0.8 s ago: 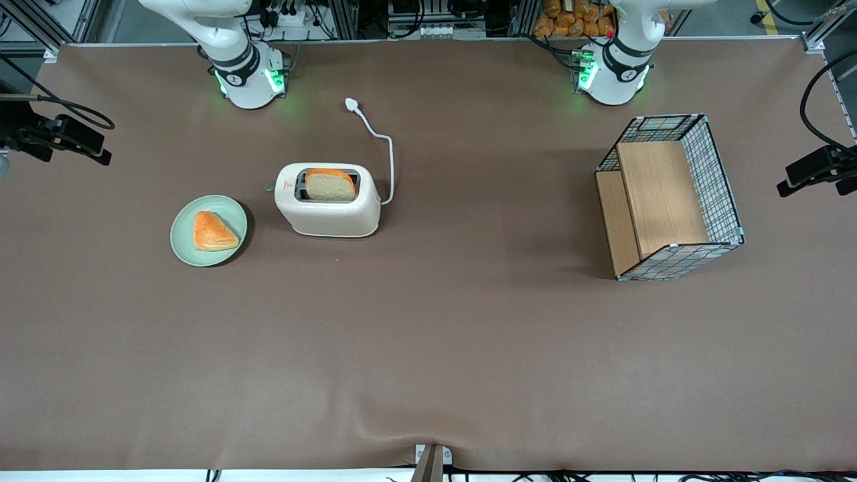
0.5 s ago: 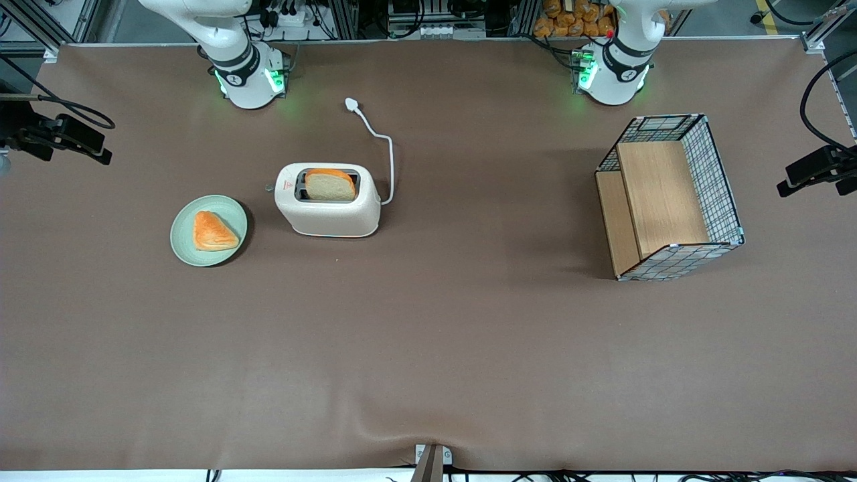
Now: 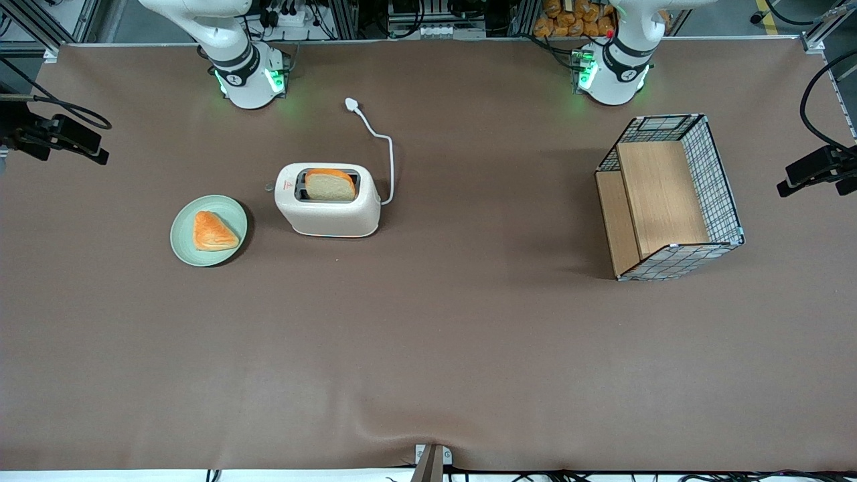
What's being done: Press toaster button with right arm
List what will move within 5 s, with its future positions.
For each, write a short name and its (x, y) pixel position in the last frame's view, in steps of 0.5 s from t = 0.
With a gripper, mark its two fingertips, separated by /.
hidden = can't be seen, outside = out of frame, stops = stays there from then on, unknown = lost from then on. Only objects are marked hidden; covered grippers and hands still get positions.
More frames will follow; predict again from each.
left gripper: (106, 163)/(108, 154) (137, 165)/(139, 156) (168, 166)/(169, 159) (199, 170)/(199, 164) (220, 177)/(220, 171) (241, 180)/(241, 175) (258, 183)/(258, 178) (269, 187)/(269, 182) (273, 190)/(273, 185) (273, 194)/(273, 189) (273, 199)/(273, 193)

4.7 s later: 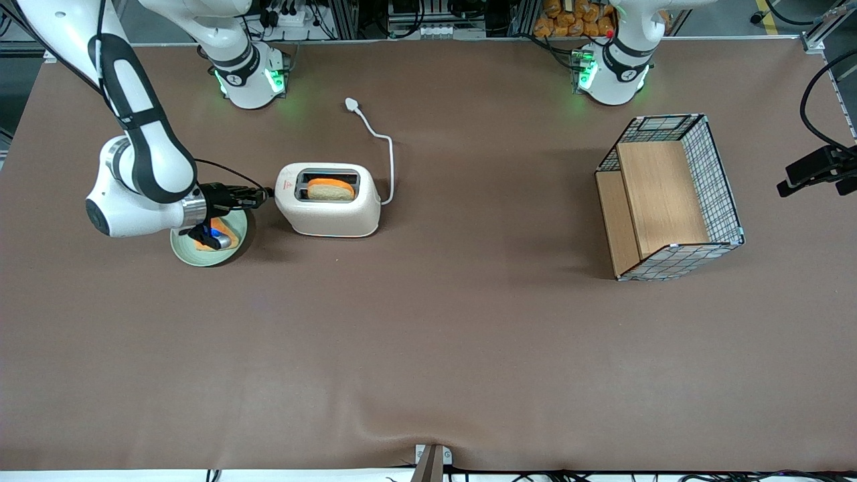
left gripper: (273, 197)/(273, 191) (273, 200)/(273, 195) (272, 203)/(272, 198) (254, 205)/(254, 199) (236, 206)/(236, 200) (220, 206)/(220, 200) (207, 205)/(207, 198) (200, 212)/(200, 199) (153, 219)/(153, 204) (135, 208)/(135, 195) (120, 196)/(122, 184)

